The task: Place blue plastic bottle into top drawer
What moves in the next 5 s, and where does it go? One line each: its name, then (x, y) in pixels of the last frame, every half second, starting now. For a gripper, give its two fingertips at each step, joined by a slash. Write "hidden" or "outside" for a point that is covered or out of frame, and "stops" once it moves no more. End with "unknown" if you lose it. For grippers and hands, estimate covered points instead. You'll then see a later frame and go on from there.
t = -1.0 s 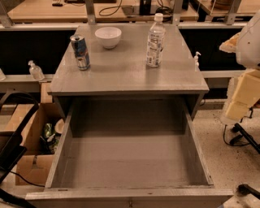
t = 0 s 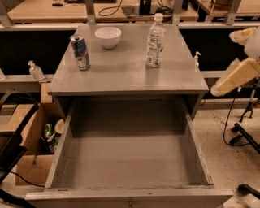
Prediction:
robot gripper: (214, 92)/(231, 36) (202, 83)/(224, 31) (190, 74)/(217, 27) (188, 70)/(216, 26) (178, 56)/(208, 23) (168, 45)/(197, 18) (157, 39)/(182, 16) (149, 42)/(171, 22) (142, 45)/(156, 28) (142, 42)/(151, 32) (143, 40)/(147, 34)

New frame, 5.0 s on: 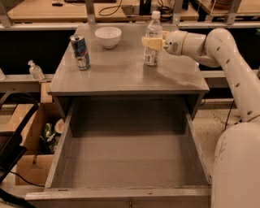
clear plastic water bottle: (153, 40) (156, 32) (165, 20) (154, 53) (143, 86) (141, 89) (129, 106) (116, 123) (109, 134) (107, 135) (106, 136)
robot gripper: (143, 40)/(147, 34) (145, 33)/(150, 26) (152, 22)/(158, 13) (142, 57)/(147, 45) (131, 91)/(136, 78) (129, 95)/(134, 81) (118, 112)/(122, 98) (107, 129)/(110, 115) (100, 141)/(103, 126) (98, 142)/(101, 127) (97, 142)/(100, 127)

